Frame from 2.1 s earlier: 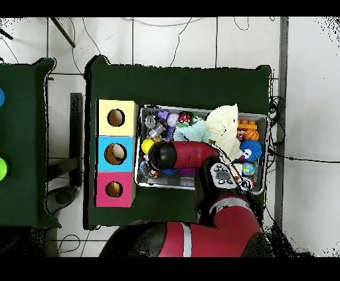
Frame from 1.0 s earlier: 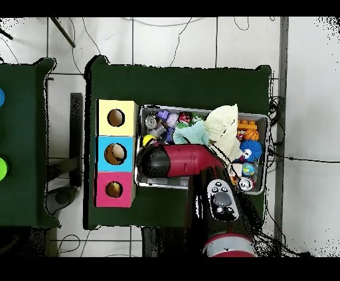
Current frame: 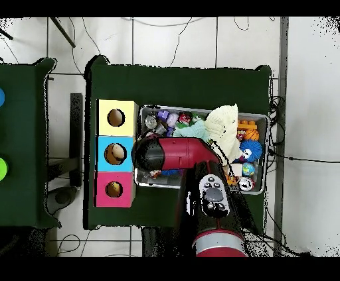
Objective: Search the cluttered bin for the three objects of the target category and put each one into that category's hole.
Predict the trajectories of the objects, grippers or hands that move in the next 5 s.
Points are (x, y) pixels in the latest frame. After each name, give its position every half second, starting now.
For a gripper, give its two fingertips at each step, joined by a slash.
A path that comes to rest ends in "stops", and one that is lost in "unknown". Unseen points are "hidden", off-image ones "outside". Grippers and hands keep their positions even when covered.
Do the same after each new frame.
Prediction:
gripper: (158, 136)/(167, 142) (158, 137)/(167, 143) (157, 136)/(166, 142) (158, 140)/(165, 148) (164, 156)/(169, 165) (168, 162)/(172, 172) (171, 162)/(173, 172) (171, 162)/(173, 172) (166, 161)/(168, 171) (163, 162)/(165, 171) (169, 159)/(171, 169)

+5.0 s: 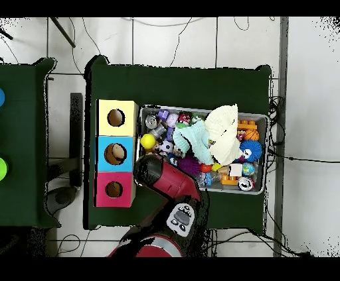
gripper: (169, 159)/(171, 169) (166, 157)/(168, 167) (161, 148)/(164, 158) (161, 141)/(164, 151) (164, 141)/(167, 151) (166, 138)/(169, 148) (165, 138)/(168, 148) (163, 138)/(166, 148) (162, 140)/(165, 150) (161, 136)/(164, 146) (162, 133)/(164, 143)

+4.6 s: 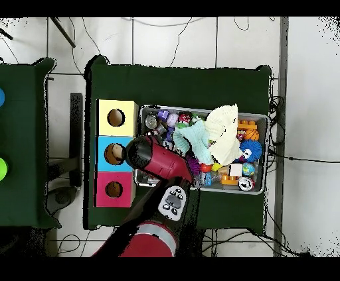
gripper: (161, 136)/(164, 145) (161, 133)/(164, 142) (162, 132)/(164, 141) (160, 133)/(163, 142) (162, 136)/(162, 136) (164, 137)/(164, 137) (164, 137)/(164, 137) (164, 136)/(164, 136) (162, 135)/(162, 135) (159, 133)/(164, 142) (159, 134)/(164, 143)

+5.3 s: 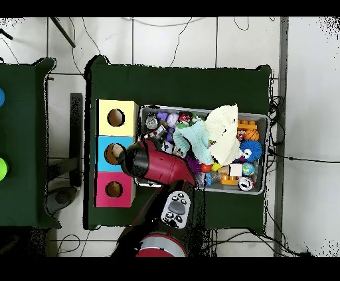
gripper: (160, 136)/(164, 145) (168, 142)/(172, 151) (170, 150)/(173, 160) (169, 153)/(172, 163) (166, 154)/(170, 164) (165, 156)/(169, 165) (166, 159)/(169, 168) (164, 155)/(167, 164) (161, 152)/(165, 162) (160, 145)/(164, 154) (160, 144)/(164, 154)

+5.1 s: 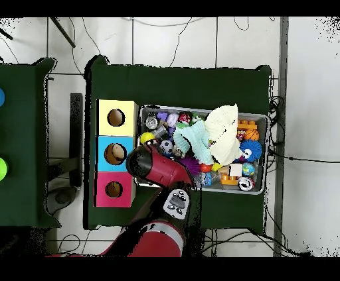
gripper: (160, 145)/(164, 154) (161, 144)/(164, 153) (162, 143)/(165, 152) (164, 152)/(164, 152) (164, 152)/(164, 152) (164, 153)/(164, 153) (163, 155)/(163, 155) (165, 149)/(165, 149) (165, 146)/(165, 146) (165, 145)/(165, 145) (165, 149)/(165, 149)

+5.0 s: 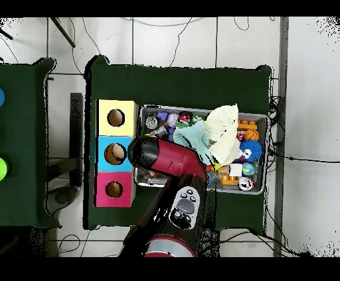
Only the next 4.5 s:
gripper: (165, 149)/(165, 149) (163, 148)/(163, 148) (164, 145)/(164, 145) (162, 141)/(167, 151) (164, 139)/(169, 149) (172, 135)/(177, 144) (172, 139)/(177, 149) (166, 147)/(170, 157) (163, 151)/(168, 161) (164, 155)/(168, 164)

